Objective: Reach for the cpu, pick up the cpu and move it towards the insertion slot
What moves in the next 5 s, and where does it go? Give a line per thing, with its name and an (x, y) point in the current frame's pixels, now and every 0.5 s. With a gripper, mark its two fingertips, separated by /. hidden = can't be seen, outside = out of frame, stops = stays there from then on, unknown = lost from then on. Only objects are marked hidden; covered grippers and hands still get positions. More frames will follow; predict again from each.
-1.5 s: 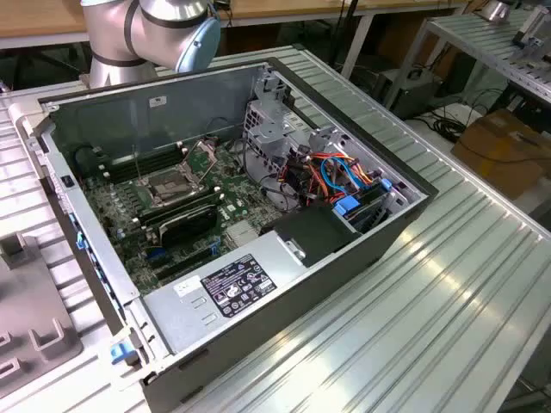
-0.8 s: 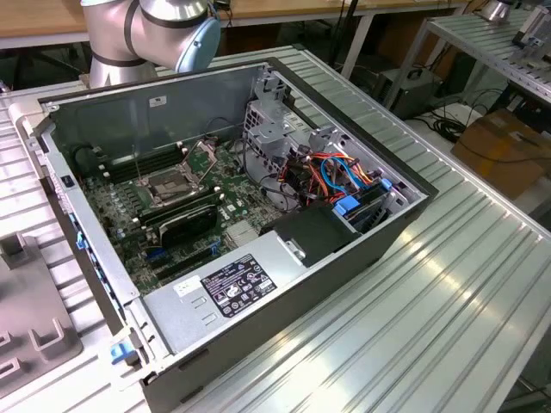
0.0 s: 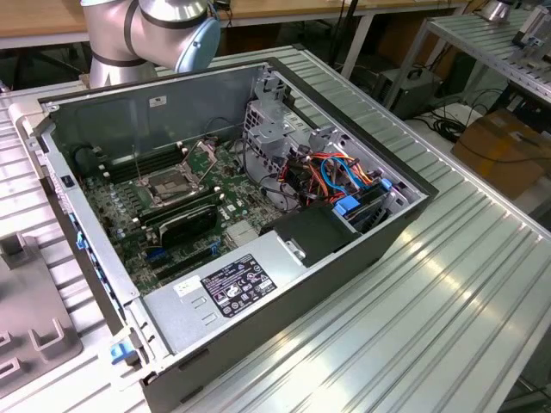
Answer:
gripper: (36, 134)/(36, 134) (31, 135)/(31, 135) (26, 137)/(26, 137) (26, 144)/(25, 144) (25, 145)/(24, 145) (27, 147)/(26, 147) (28, 152)/(28, 152) (28, 165)/(28, 165) (29, 174)/(29, 174) (32, 179)/(31, 179) (35, 189)/(34, 189)

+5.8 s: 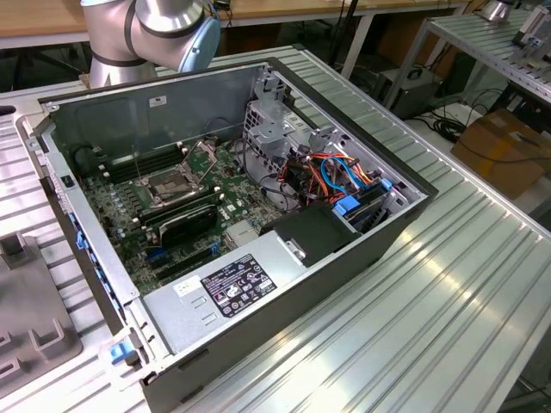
gripper: (44, 194)/(31, 194) (54, 198)/(25, 198) (58, 206)/(22, 207) (58, 206)/(22, 207) (58, 206)/(22, 207) (59, 209)/(23, 210) (61, 212)/(26, 212) (61, 213)/(26, 214) (60, 213)/(25, 214) (62, 216)/(23, 217) (64, 219)/(25, 220)

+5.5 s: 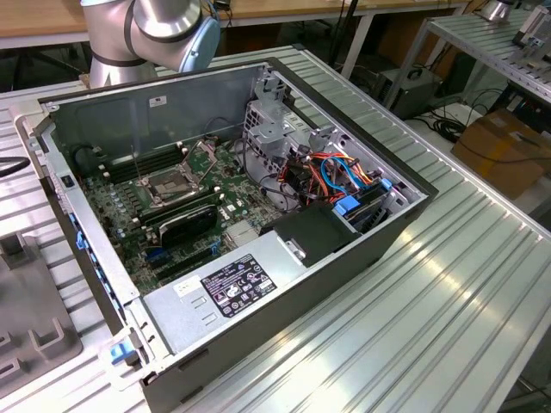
gripper: (65, 219)/(26, 220) (65, 219)/(26, 220) (64, 220)/(28, 220) (61, 219)/(31, 220) (60, 219)/(31, 220) (59, 219)/(32, 220) (59, 219)/(32, 220) (59, 219)/(32, 220) (56, 215)/(29, 216) (53, 210)/(25, 211) (50, 207)/(22, 207)

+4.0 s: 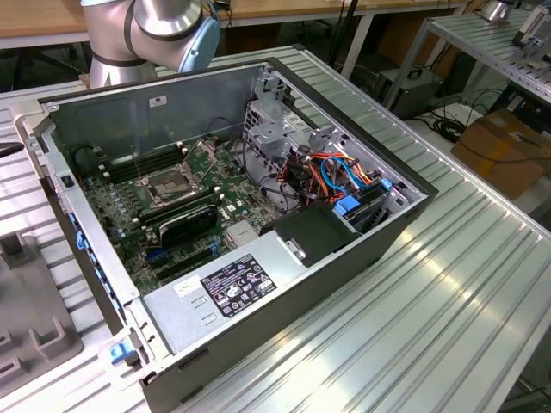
gripper: (56, 215)/(29, 216) (53, 210)/(25, 211) (50, 207)/(22, 207) (48, 203)/(19, 204) (44, 198)/(15, 199) (40, 193)/(10, 193) (37, 189)/(7, 189) (34, 184)/(3, 184) (28, 176)/outside (21, 165)/outside (16, 158)/outside

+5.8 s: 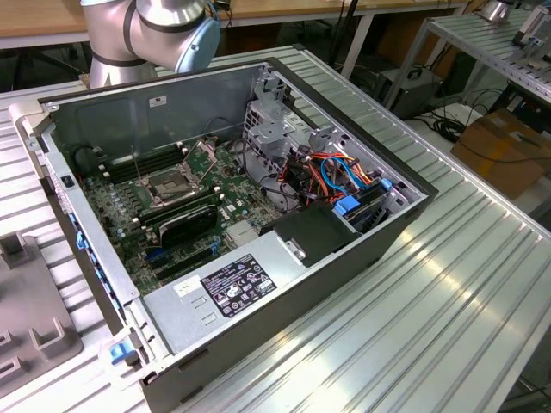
gripper: (6, 139)/outside (8, 136)/outside (14, 133)/outside (21, 131)/outside (30, 128)/outside (30, 123)/outside (34, 118)/(0, 118) (41, 117)/(7, 118) (50, 116)/(17, 117) (56, 116)/(23, 117) (62, 115)/(29, 116)

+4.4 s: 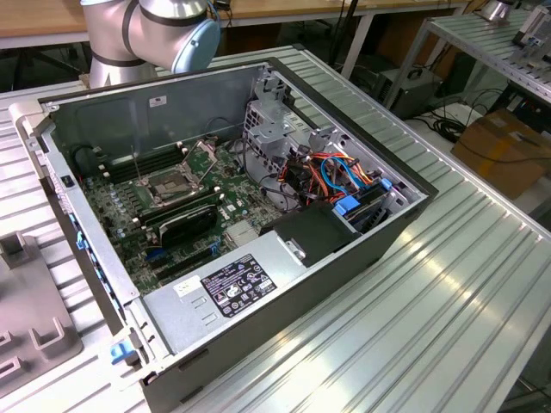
gripper: (55, 116)/(22, 117) (61, 116)/(28, 116) (66, 115)/(33, 116) (71, 115)/(38, 115) (77, 114)/(45, 115) (86, 114)/(54, 115) (92, 114)/(60, 115) (97, 115)/(65, 115) (105, 115)/(73, 115) (114, 115)/(82, 116) (122, 115)/(90, 116)

